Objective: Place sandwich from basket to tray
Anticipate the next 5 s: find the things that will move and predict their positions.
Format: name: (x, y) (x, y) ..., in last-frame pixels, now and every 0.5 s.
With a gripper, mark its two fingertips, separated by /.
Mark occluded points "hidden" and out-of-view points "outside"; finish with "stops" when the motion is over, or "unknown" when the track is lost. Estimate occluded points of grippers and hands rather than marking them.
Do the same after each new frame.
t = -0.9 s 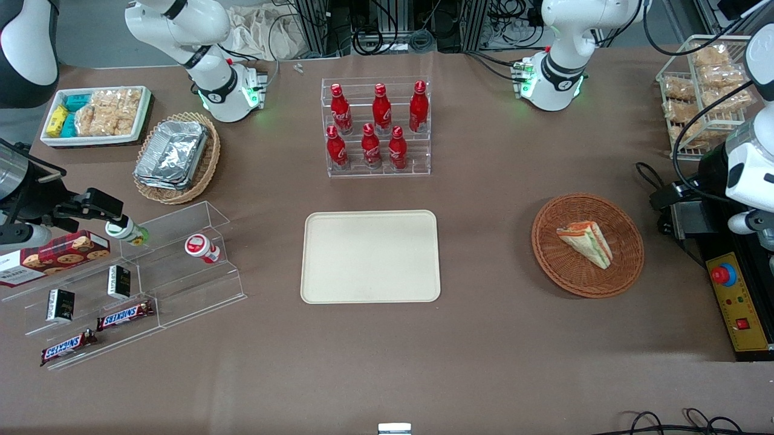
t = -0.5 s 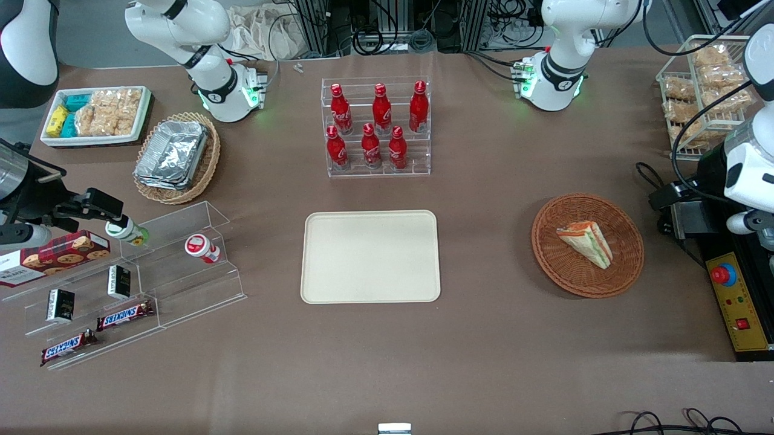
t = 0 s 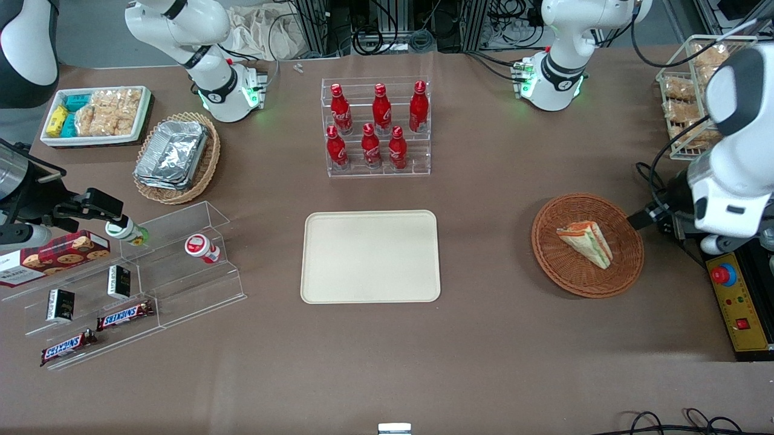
wrapped triangular sandwich: (587, 242) (587, 242) (587, 242) (587, 242) (587, 242) (587, 242) (587, 240) (619, 219) (617, 198) (496, 224) (440, 239)
gripper: (633, 224)/(668, 202) (607, 246)/(630, 219) (590, 245)/(610, 221) (590, 247)/(609, 222) (586, 249)/(605, 225) (578, 251)/(596, 228) (581, 244)/(588, 236) (619, 217)/(624, 213) (609, 191)/(617, 188) (472, 195)/(479, 194) (413, 232)/(418, 232)

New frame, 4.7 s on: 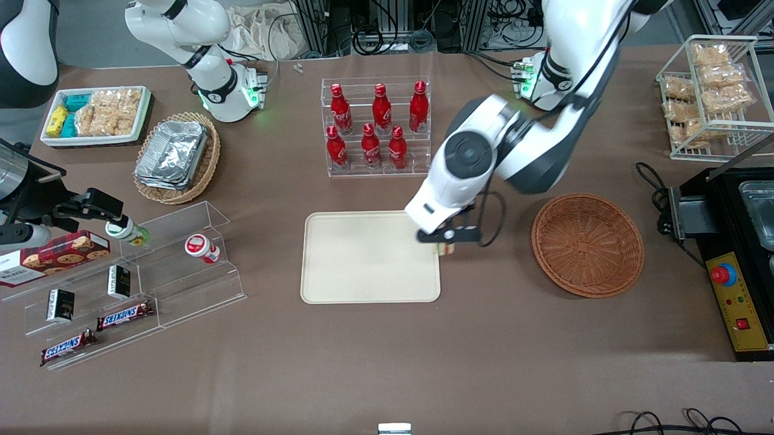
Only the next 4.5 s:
wrapped triangular sandwich: (445, 236) (436, 241) (427, 246) (418, 251) stops
gripper: (437, 213)/(444, 212) (417, 239)/(423, 239) (416, 244)/(422, 245) (406, 244)/(426, 246) (435, 256)/(473, 255) (501, 237)/(544, 229) (581, 239)/(626, 232) (631, 241)/(674, 228) (639, 244)/(679, 229) (644, 249)/(684, 234)

